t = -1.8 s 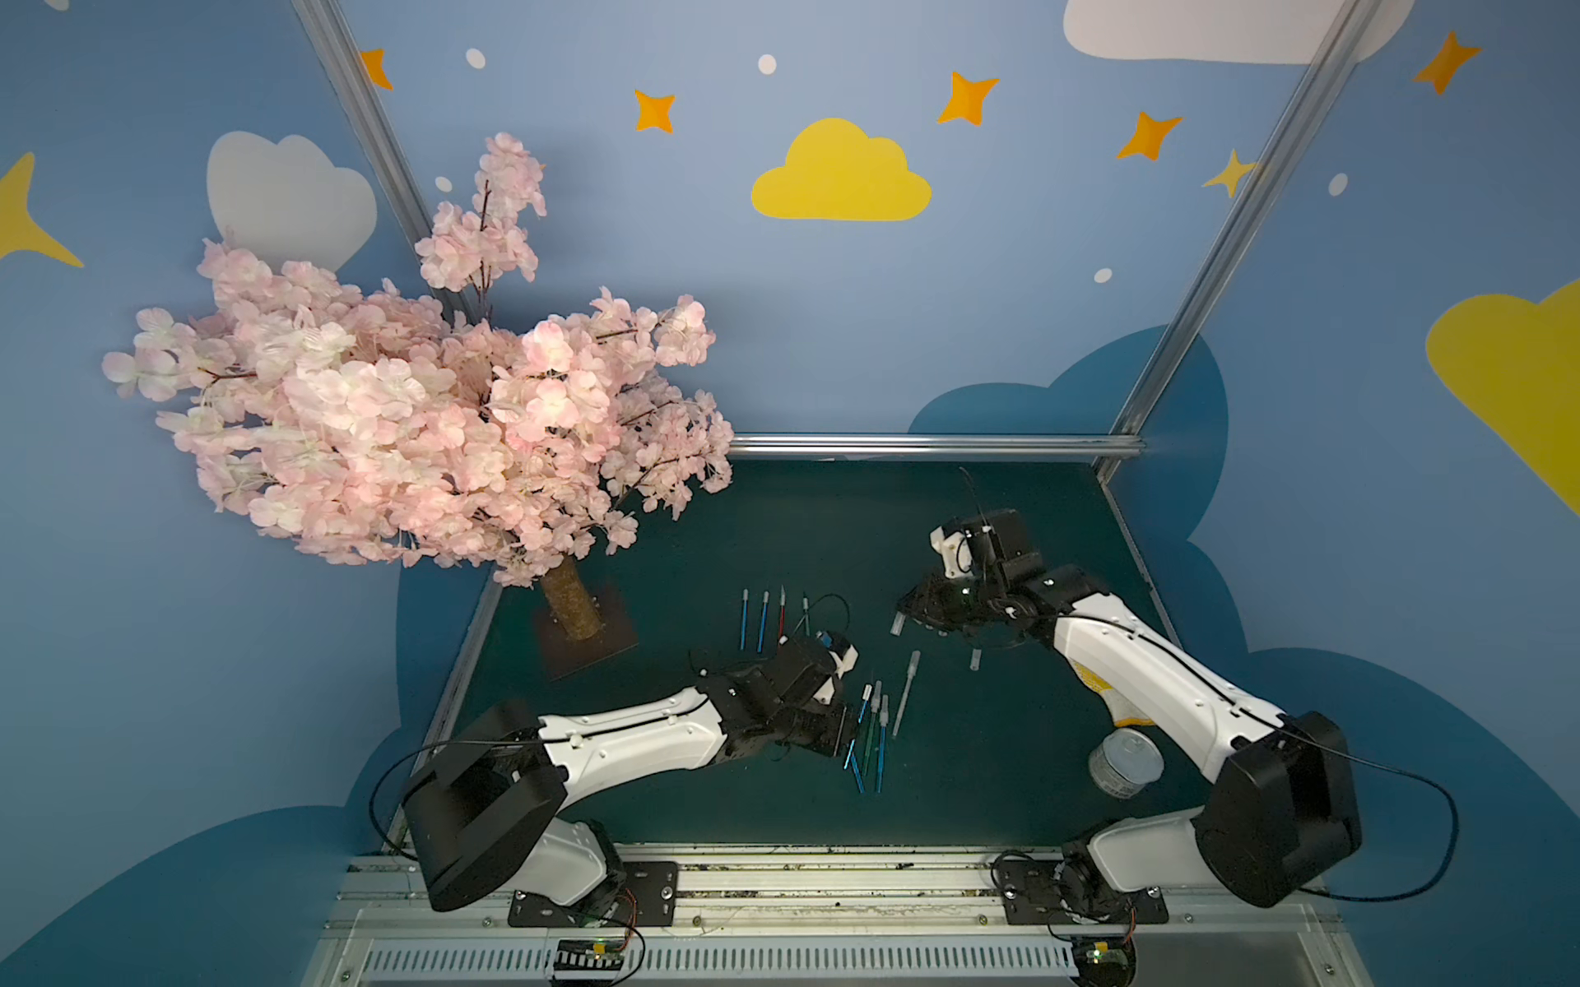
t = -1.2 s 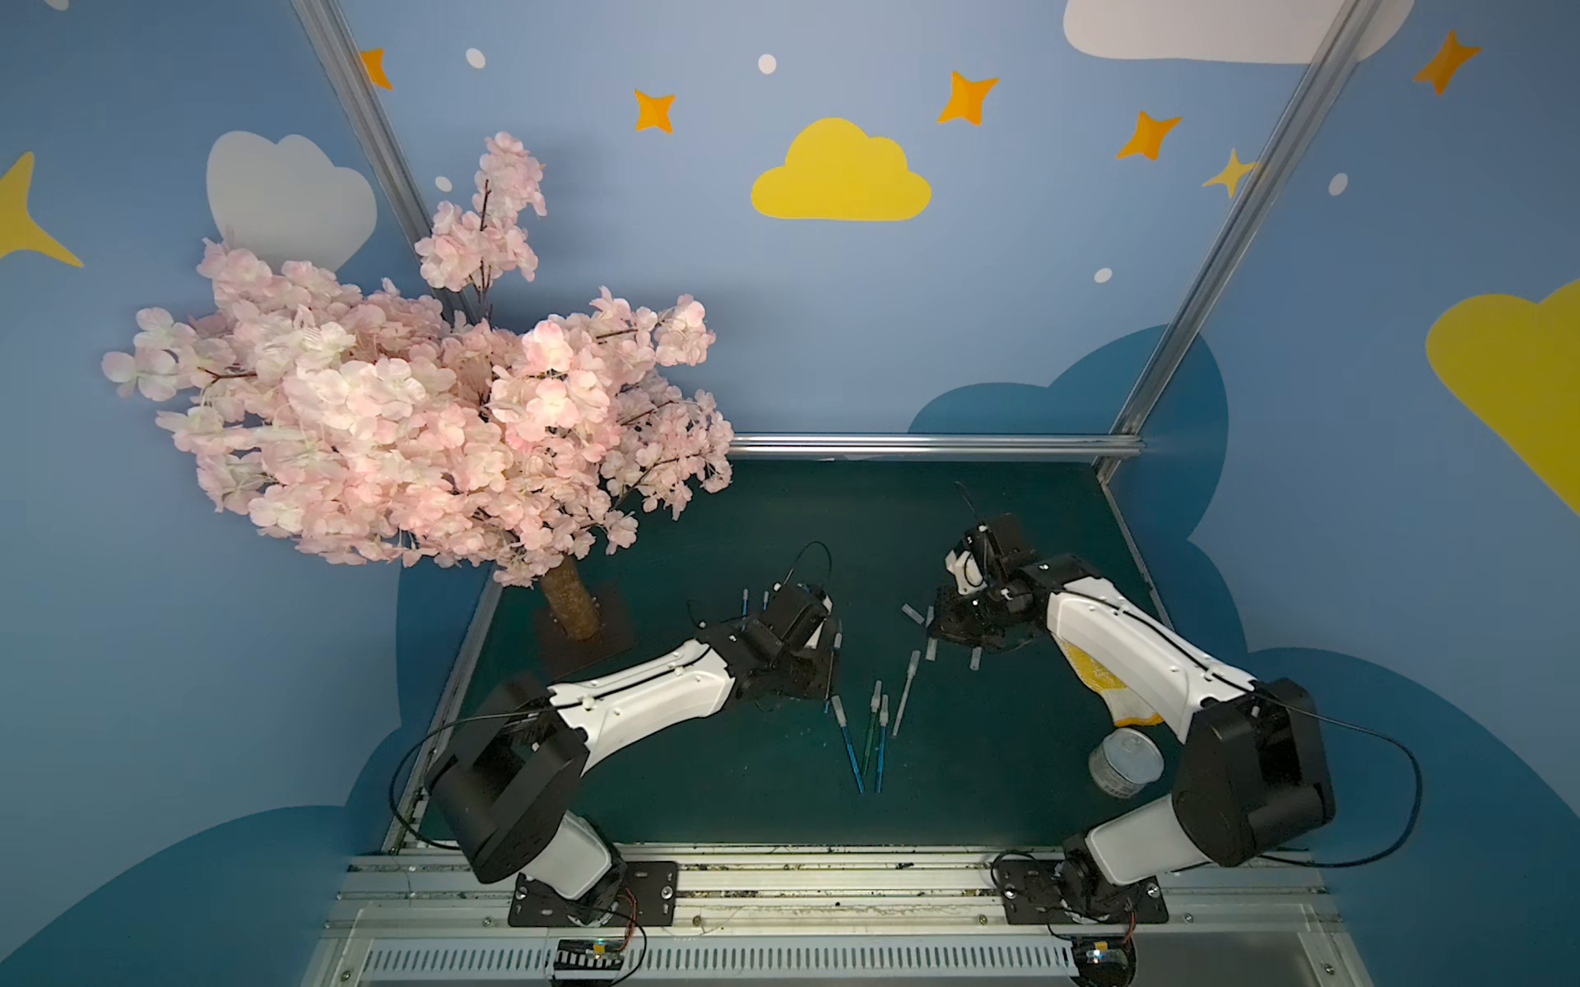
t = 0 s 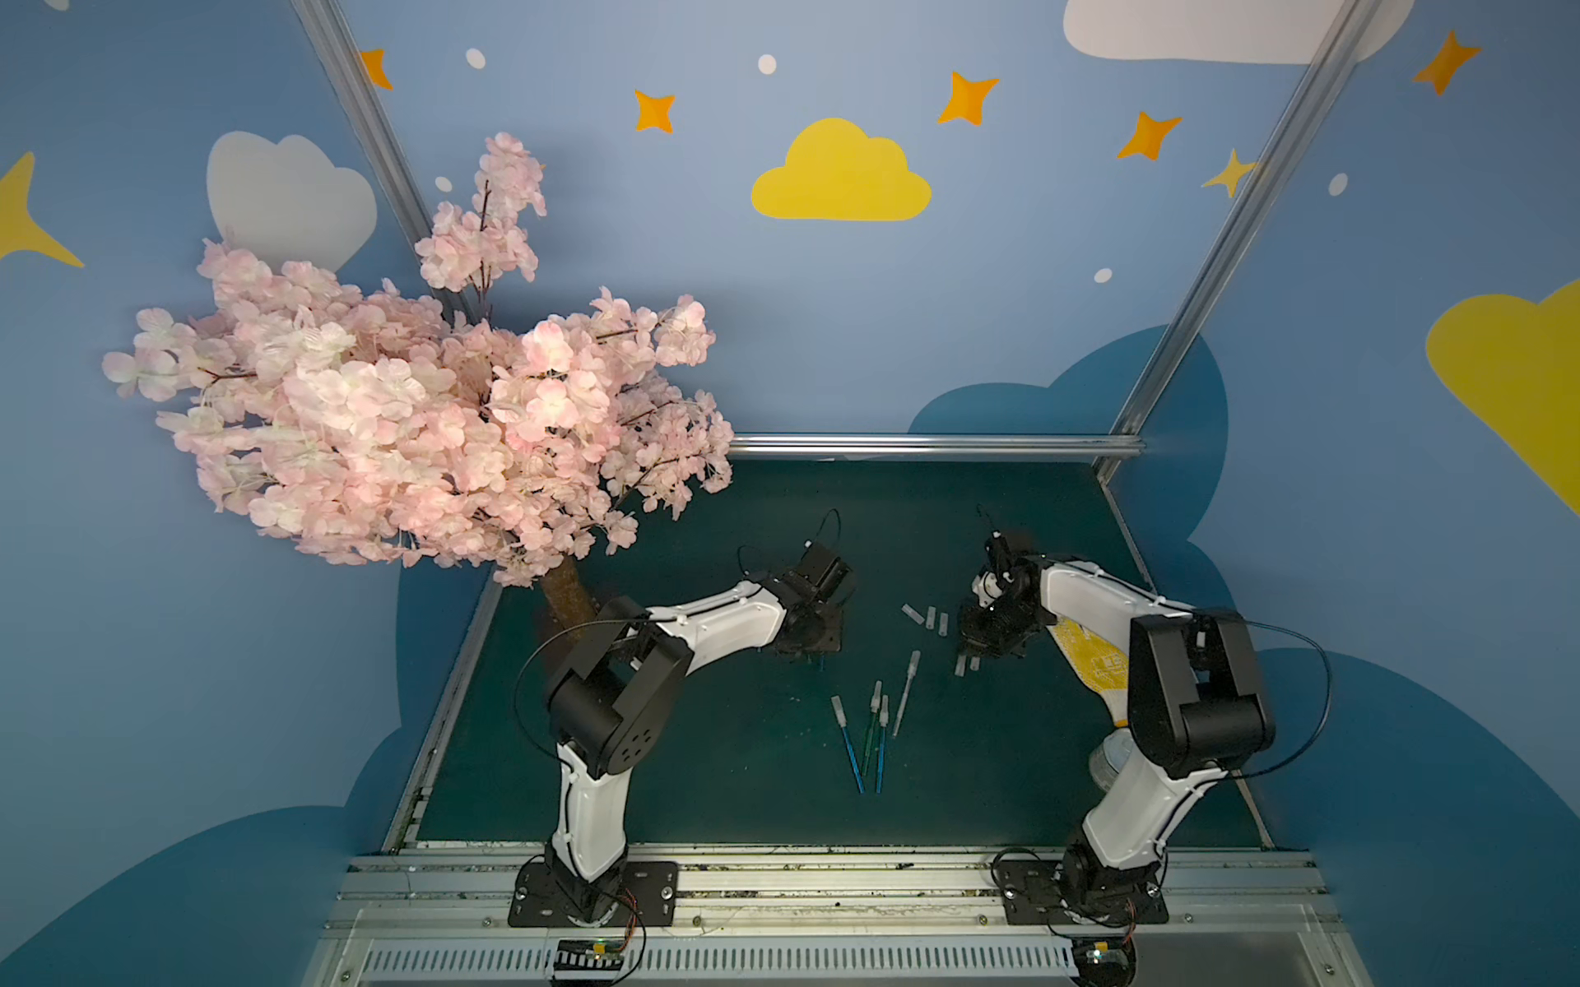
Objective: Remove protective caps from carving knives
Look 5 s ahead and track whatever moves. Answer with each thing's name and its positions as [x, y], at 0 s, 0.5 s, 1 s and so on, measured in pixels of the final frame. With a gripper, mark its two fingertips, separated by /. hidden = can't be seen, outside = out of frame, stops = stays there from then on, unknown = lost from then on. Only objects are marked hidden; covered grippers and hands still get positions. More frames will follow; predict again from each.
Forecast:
left gripper: [817, 649]/[827, 649] [816, 649]/[828, 649] [815, 649]/[829, 649] [814, 649]/[830, 649] [812, 649]/[832, 649] [818, 674]/[838, 675] [828, 714]/[848, 716] [834, 737]/[854, 739] [836, 747]/[856, 748] [832, 750]/[850, 752] [826, 753]/[838, 753]

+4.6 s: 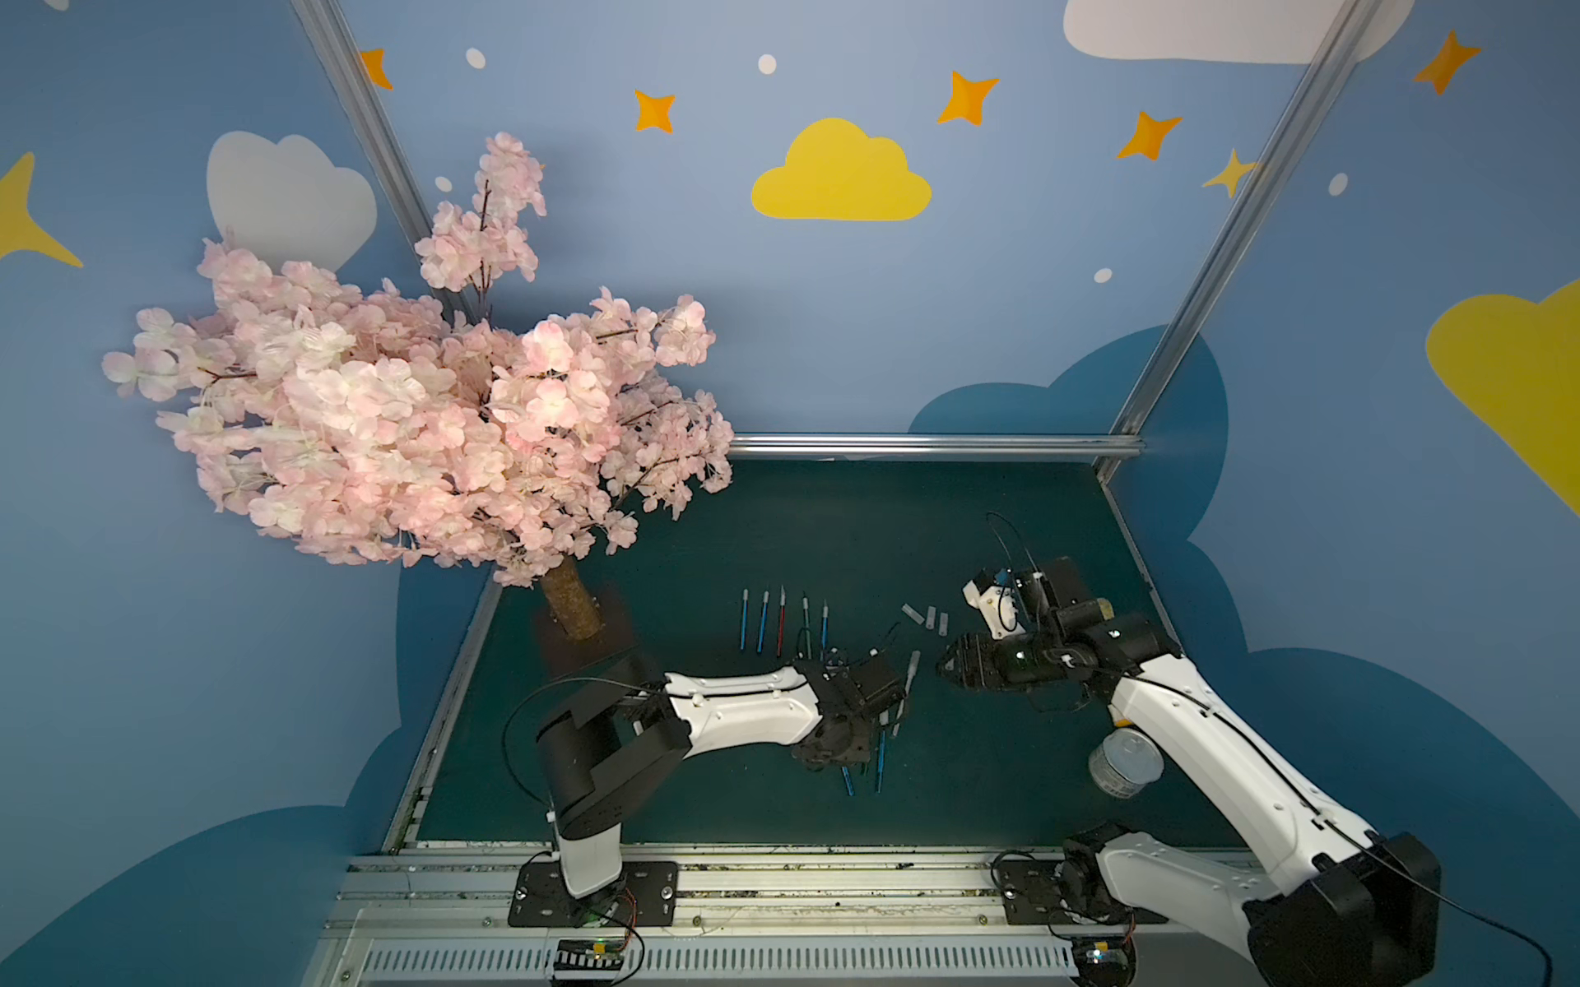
blue carving knife: [839, 750] [831, 753] [827, 753] [827, 753] [827, 752] [824, 749] [827, 741] [837, 726] [843, 717] stops
left gripper: [832, 750]/[849, 753] [826, 753]/[837, 753] [822, 753]/[832, 755] [822, 753]/[832, 755] [822, 752]/[832, 755] [819, 751]/[828, 753] [822, 744]/[832, 746] [834, 730]/[840, 735] [840, 722]/[845, 729] stops
right gripper: [936, 661]/[945, 676] [938, 659]/[948, 673] [944, 650]/[954, 665] [949, 637]/[958, 652] [954, 623]/[961, 642] [943, 631]/[951, 649] [928, 634]/[936, 651] [889, 643]/[899, 657] [862, 650]/[875, 662] [854, 652]/[868, 663] [847, 654]/[862, 663]

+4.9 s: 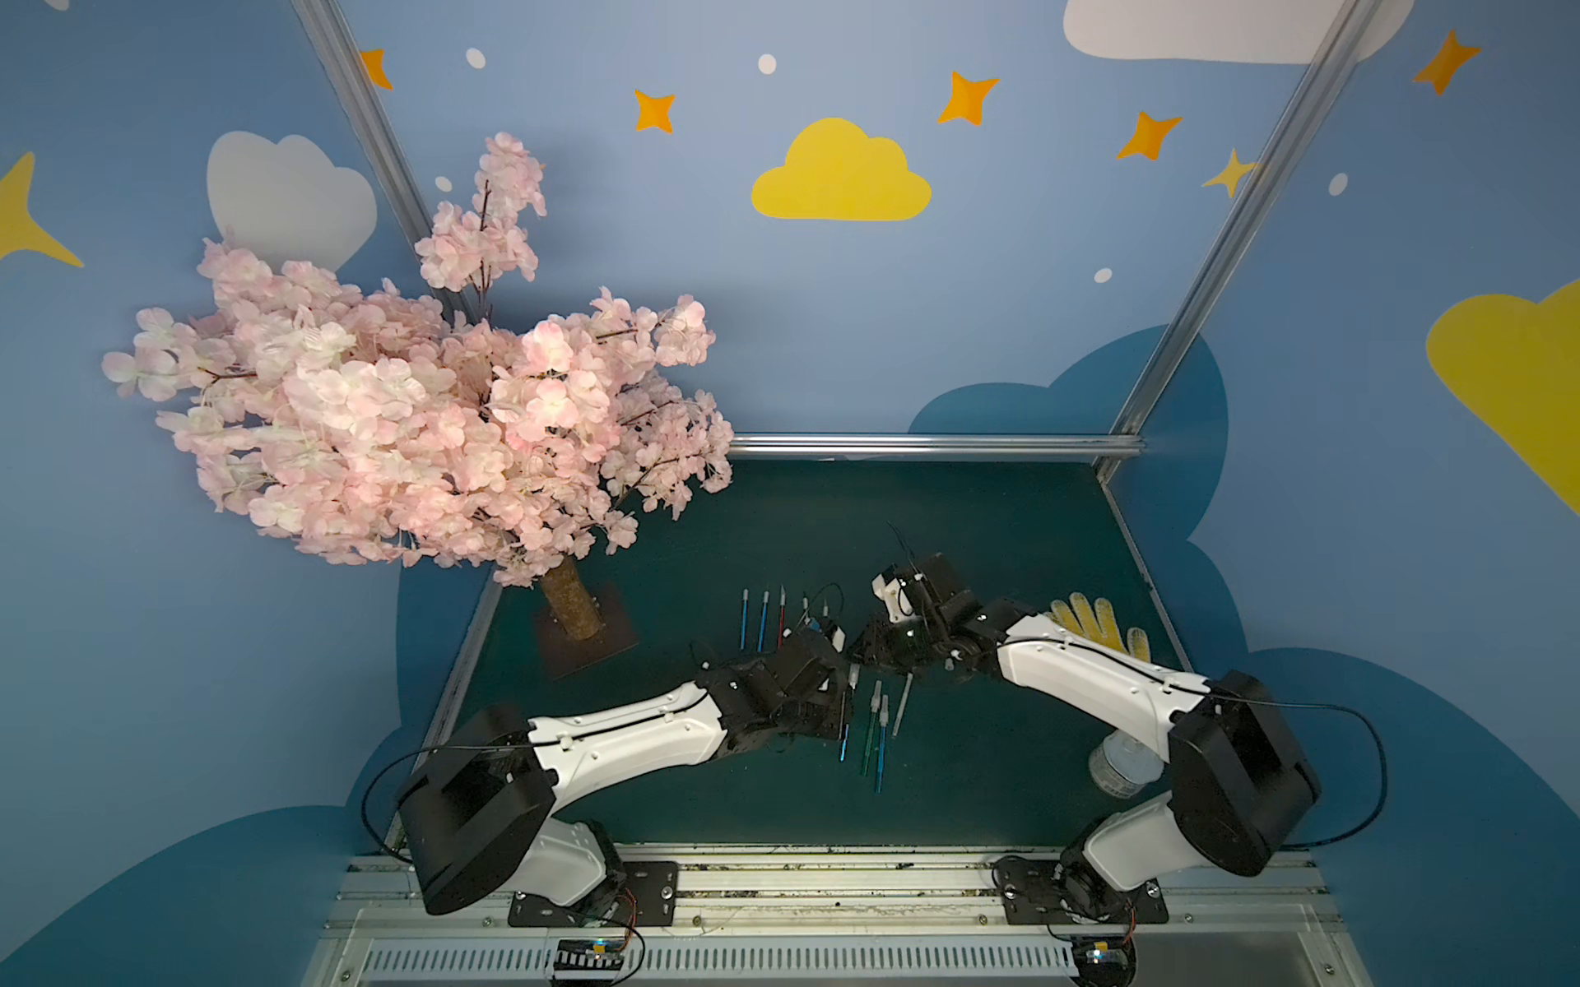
blue carving knife: [847, 716] [850, 711] [853, 707] [862, 703] [869, 701] [873, 697] [876, 692] [876, 691] [878, 729] [867, 746] [843, 714]
translucent protective cap: [854, 676] [857, 672] [861, 667] [869, 664] [874, 661] [878, 655] [881, 652] [883, 651] [894, 614] [897, 587] [899, 605]
left gripper: [842, 718]/[847, 725] [845, 714]/[850, 723] [848, 710]/[853, 720] [857, 708]/[862, 718] [864, 706]/[869, 716] [868, 702]/[873, 711] [871, 699]/[876, 709] [873, 696]/[878, 706] [876, 727]/[879, 737] [865, 740]/[867, 750] [840, 711]/[846, 718]
right gripper: [847, 654]/[862, 664] [850, 651]/[864, 658] [854, 647]/[868, 652] [864, 646]/[876, 651] [872, 644]/[881, 649] [876, 638]/[885, 643] [878, 635]/[888, 640] [881, 634]/[889, 639] [891, 600]/[900, 605] [895, 575]/[905, 580] [895, 594]/[905, 597]

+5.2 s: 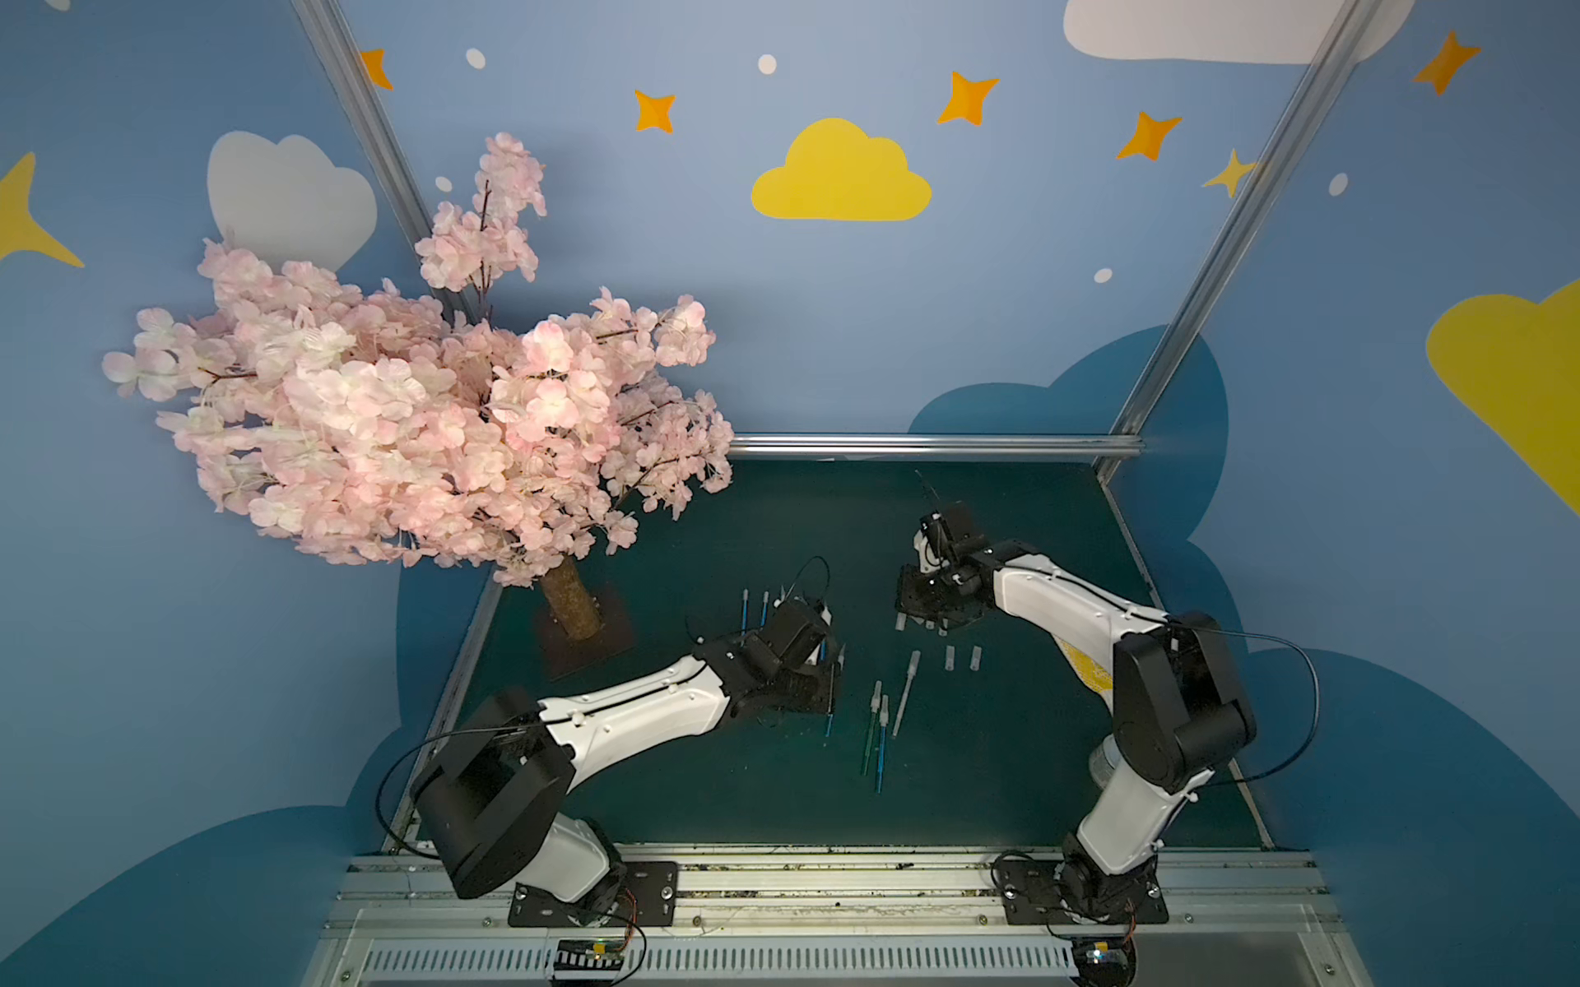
blue carving knife: [832, 693] [832, 674] [837, 659] [842, 649] [839, 642] [839, 638] [844, 638] [857, 642] [868, 644] stops
left gripper: [829, 693]/[837, 698] [827, 679]/[837, 681] [832, 666]/[842, 669] [837, 659]/[847, 661] [835, 654]/[844, 657] [834, 648]/[844, 650] [840, 646]/[850, 648] [854, 645]/[864, 647] [865, 643]/[875, 645] stops
right gripper: [896, 609]/[906, 612] [899, 622]/[908, 624] [899, 619]/[908, 622] [906, 619]/[916, 622] [911, 619]/[921, 622] [911, 617]/[921, 619] [910, 617]/[920, 619] [909, 617]/[919, 619] [908, 618]/[921, 621] [910, 619]/[925, 624] [918, 618]/[935, 626]

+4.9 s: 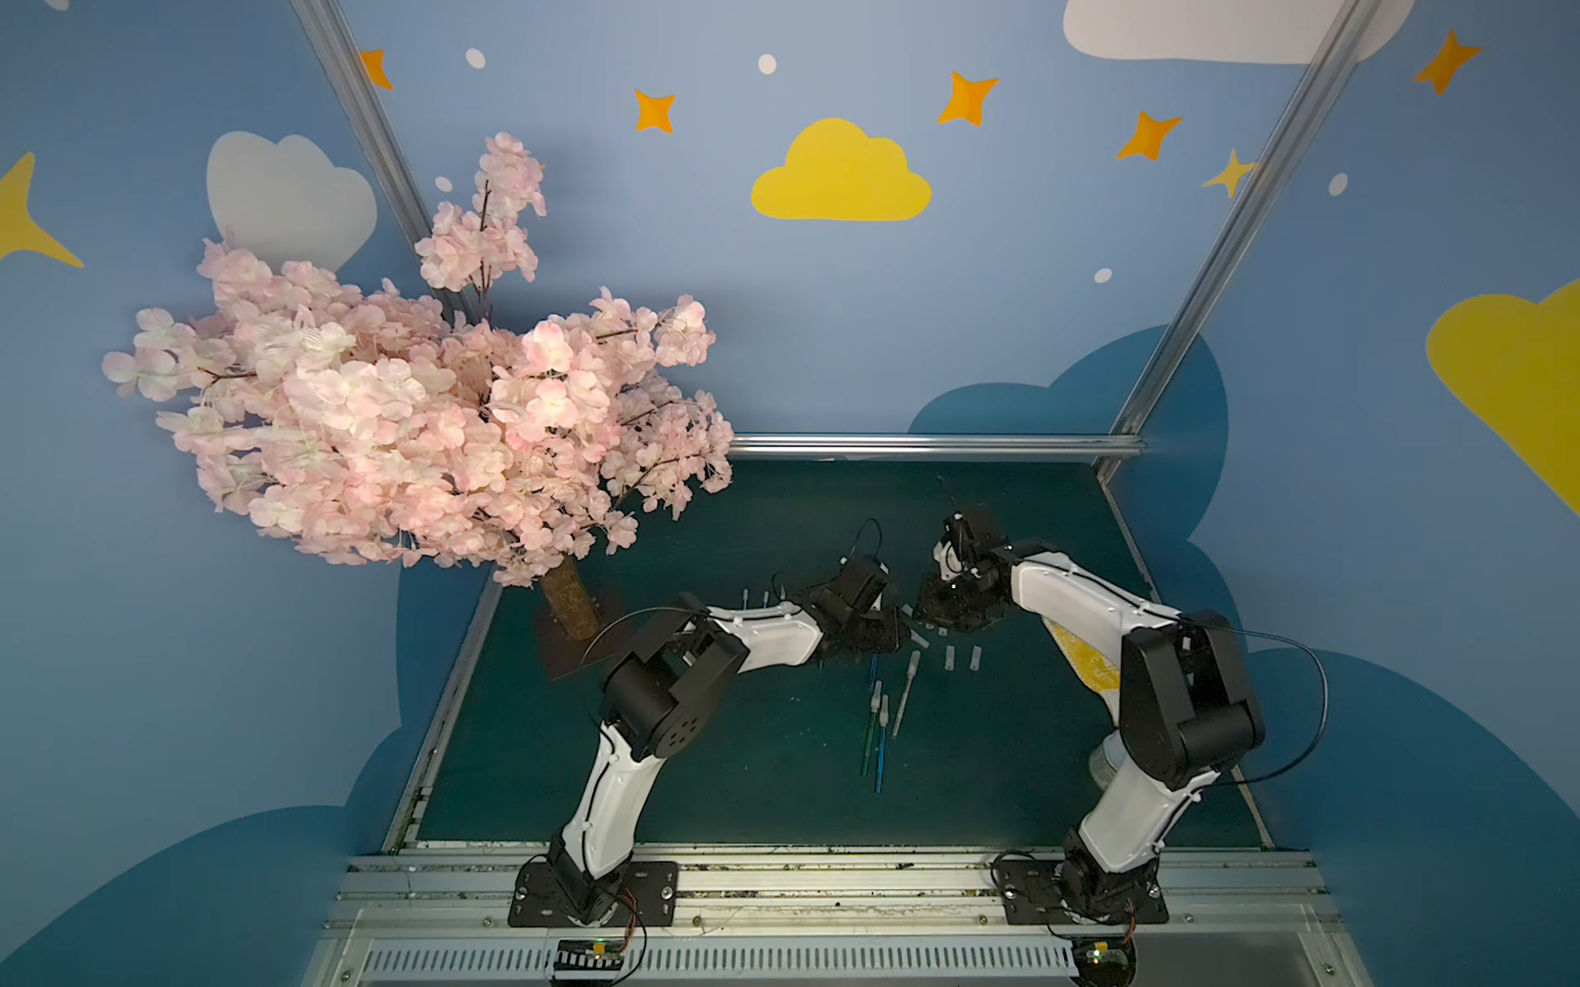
blue carving knife: [876, 644] [874, 643] [876, 639] [869, 637] [862, 637] [844, 637] [834, 637] [834, 637] hidden [834, 637] [834, 637]
left gripper: [874, 642]/[884, 644] [869, 647]/[879, 649] [872, 649]/[881, 651] [864, 654]/[874, 656] [857, 654]/[866, 656] [839, 647]/[851, 649] [829, 644]/[847, 647] [829, 653]/[849, 658] [841, 700]/[861, 704] [852, 740]/[872, 745] [857, 750]/[876, 755]
right gripper: [916, 617]/[933, 624] [925, 623]/[941, 633] [931, 629]/[945, 639] [936, 642]/[951, 651] [936, 644]/[951, 654] [937, 648]/[951, 657] [938, 648]/[950, 658] [937, 645]/[949, 658] [948, 653]/[958, 667] [960, 662]/[970, 677] [968, 671]/[978, 686]

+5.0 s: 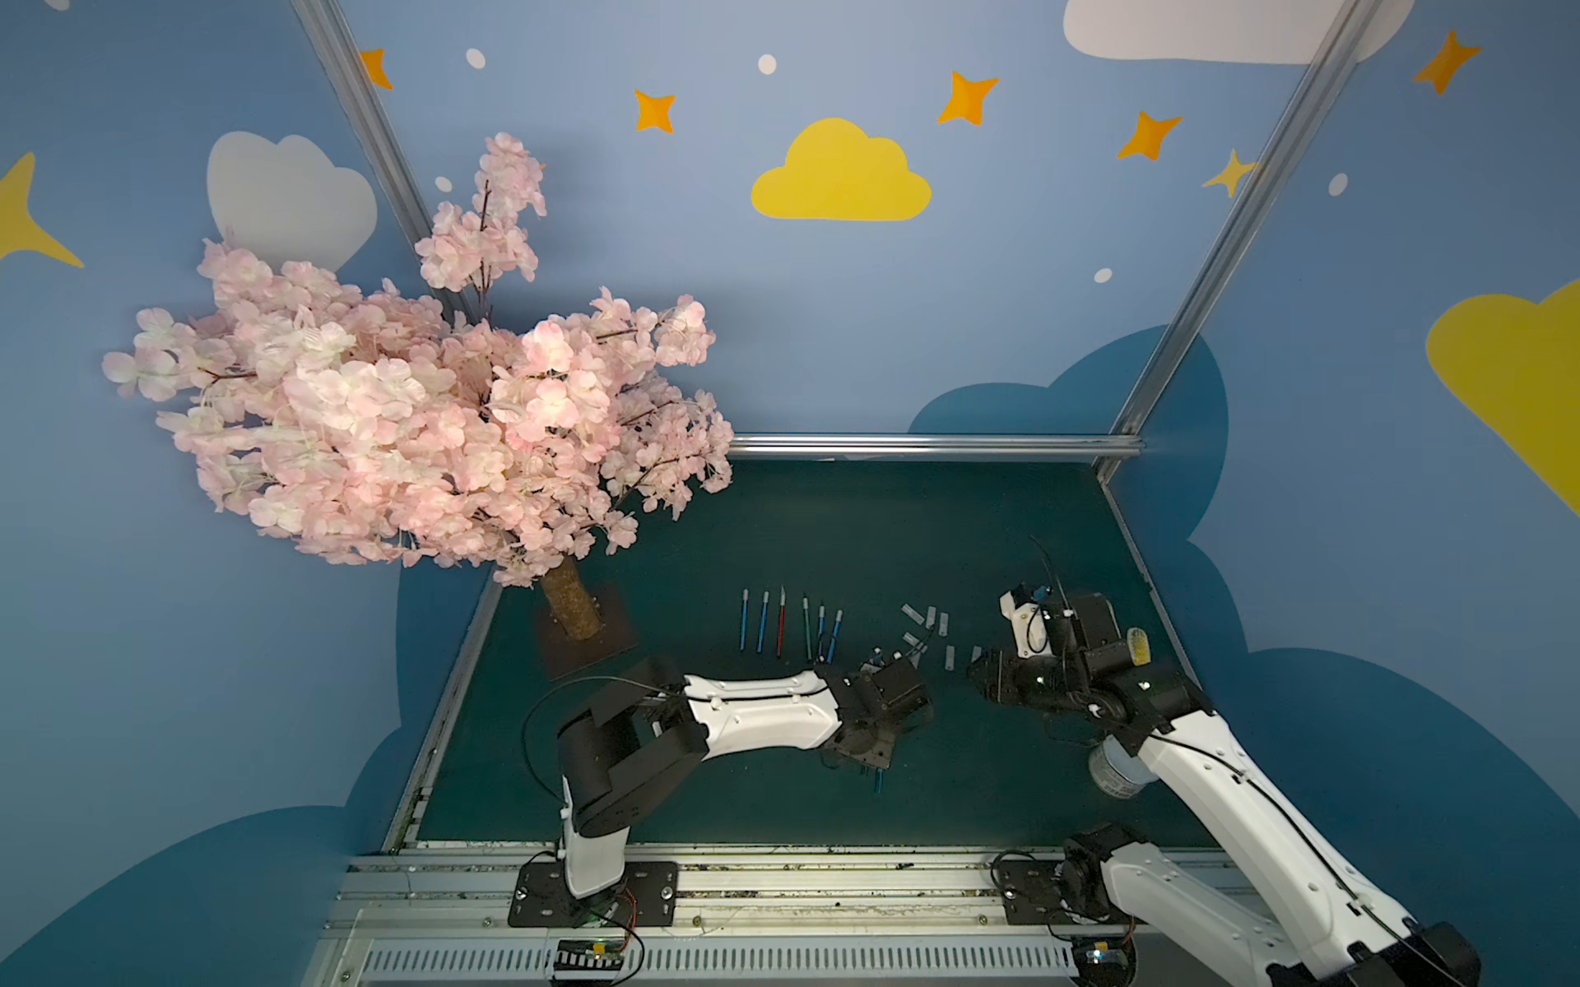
left gripper: [857, 750]/[876, 755] [857, 750]/[874, 755] [858, 750]/[870, 753] [858, 750]/[867, 753] [860, 743]/[870, 747] [868, 730]/[876, 735] stops
right gripper: [968, 671]/[978, 686] [968, 671]/[978, 686] [968, 671]/[978, 686] [963, 670]/[973, 684] [948, 664]/[958, 679] [918, 652]/[930, 666] [895, 649]/[907, 660] stops

